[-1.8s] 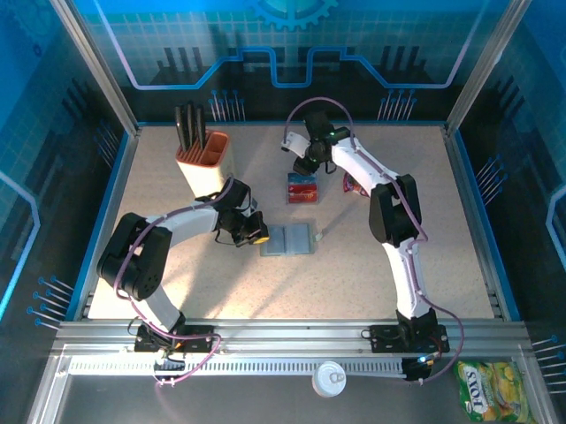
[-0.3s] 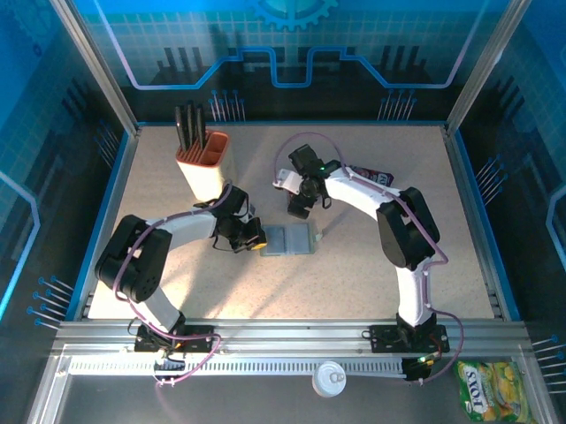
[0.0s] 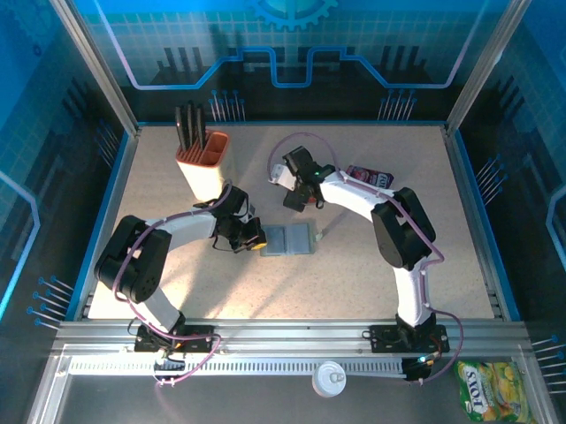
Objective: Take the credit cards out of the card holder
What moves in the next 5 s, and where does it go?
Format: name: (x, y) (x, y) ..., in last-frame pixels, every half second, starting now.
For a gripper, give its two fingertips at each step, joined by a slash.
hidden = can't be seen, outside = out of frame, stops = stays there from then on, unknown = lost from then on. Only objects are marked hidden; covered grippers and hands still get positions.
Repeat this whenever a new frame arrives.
robot's left gripper: (265, 244)/(265, 244) (265, 244)/(265, 244) (264, 243)/(264, 243) (263, 245)/(263, 245) (261, 251)/(261, 250) (261, 251)/(261, 251) (261, 251)/(261, 250) (260, 246)/(260, 246) (267, 236)/(272, 233) (267, 242)/(273, 238) (270, 242)/(274, 239)
robot's right gripper: (293, 200)/(304, 173) (292, 193)/(304, 166) (283, 198)/(297, 180) (278, 229)/(279, 229) (275, 237)/(276, 237) (276, 242)/(279, 243) (281, 242)/(286, 243) stops

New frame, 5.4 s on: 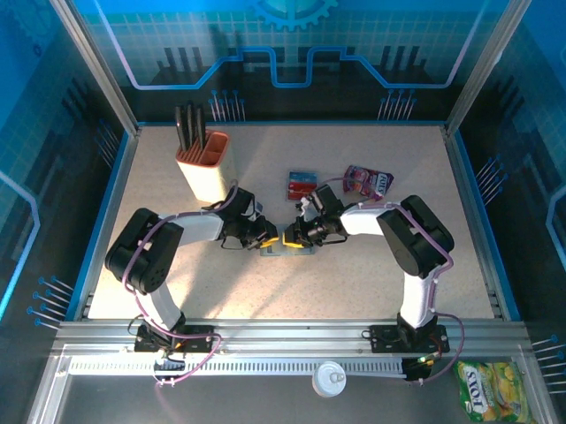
robot's left gripper: (274, 241)/(278, 238) (283, 232)/(287, 230) (299, 236)/(304, 233) (299, 233)/(306, 229) (284, 230)/(290, 226) (274, 234)/(277, 232) (270, 235)/(271, 234) (270, 236)/(271, 236) (268, 242)/(268, 242) stops
robot's right gripper: (284, 242)/(287, 243) (298, 227)/(302, 228) (309, 230)/(314, 232) (313, 236)/(319, 238) (303, 232)/(309, 234) (292, 237)/(298, 239) (284, 237)/(291, 239) (278, 232)/(284, 234) (278, 235)/(285, 236) stops

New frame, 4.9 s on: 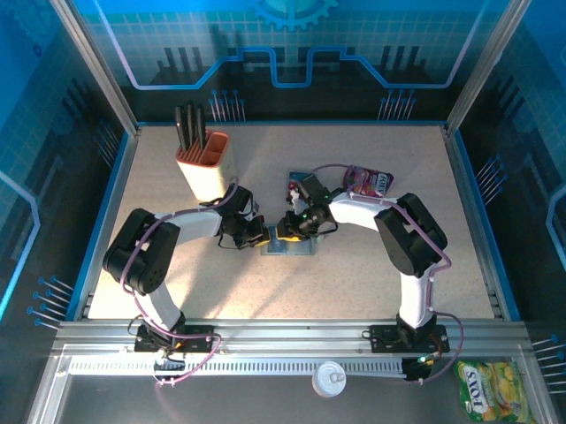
robot's right gripper: (279, 237)/(286, 239) (279, 240)/(285, 241) (282, 240)/(289, 241) (285, 239)/(293, 240) (286, 240)/(293, 241) (285, 239)/(292, 241) (283, 239)/(290, 241) (283, 239)/(288, 241) (285, 240)/(288, 241) (286, 239)/(287, 239) (297, 237)/(298, 237)

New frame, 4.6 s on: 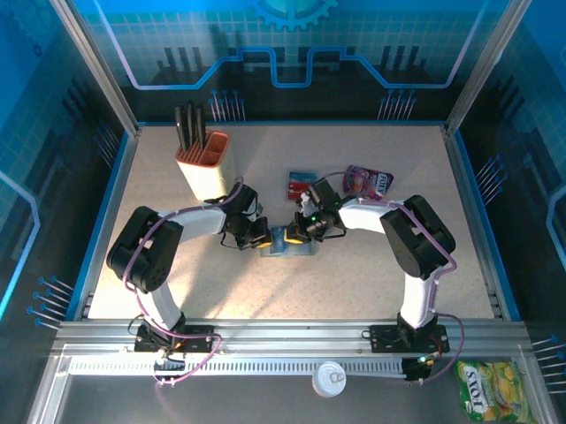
blue credit card: (279, 240) (283, 240) (288, 239) (293, 238) (294, 237) (297, 214) (305, 187) (309, 170) (306, 171) (303, 176) (302, 178)
robot's left gripper: (269, 243)/(269, 243) (269, 243)/(269, 243) (272, 242)/(273, 242) (274, 242)/(275, 242) (274, 242)/(275, 242) (273, 243)/(273, 243) (269, 245)/(271, 244) (266, 242)/(271, 240) (264, 242)/(268, 240) (259, 238)/(265, 235) (226, 233)/(249, 223)
robot's right gripper: (287, 239)/(287, 239) (299, 237)/(299, 237) (297, 234)/(298, 235) (294, 234)/(297, 235) (294, 233)/(294, 233) (304, 212)/(305, 212) (308, 187)/(309, 187) (311, 168)/(312, 168) (308, 167)/(309, 166) (309, 172)/(311, 166) (313, 184)/(326, 163)

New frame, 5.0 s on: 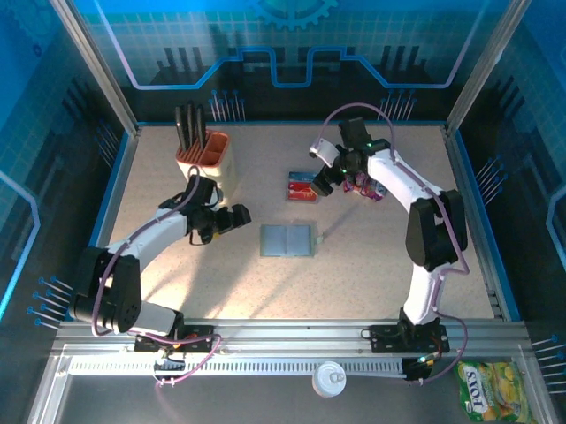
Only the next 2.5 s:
robot's left gripper: (221, 233)/(246, 222) (185, 228)/(214, 217) (166, 227)/(195, 217) (168, 210)/(196, 203) (180, 206)/(208, 203) (187, 194)/(216, 195)
robot's right gripper: (314, 186)/(329, 164) (332, 205)/(354, 187) (348, 208)/(375, 197) (359, 202)/(388, 194) stops

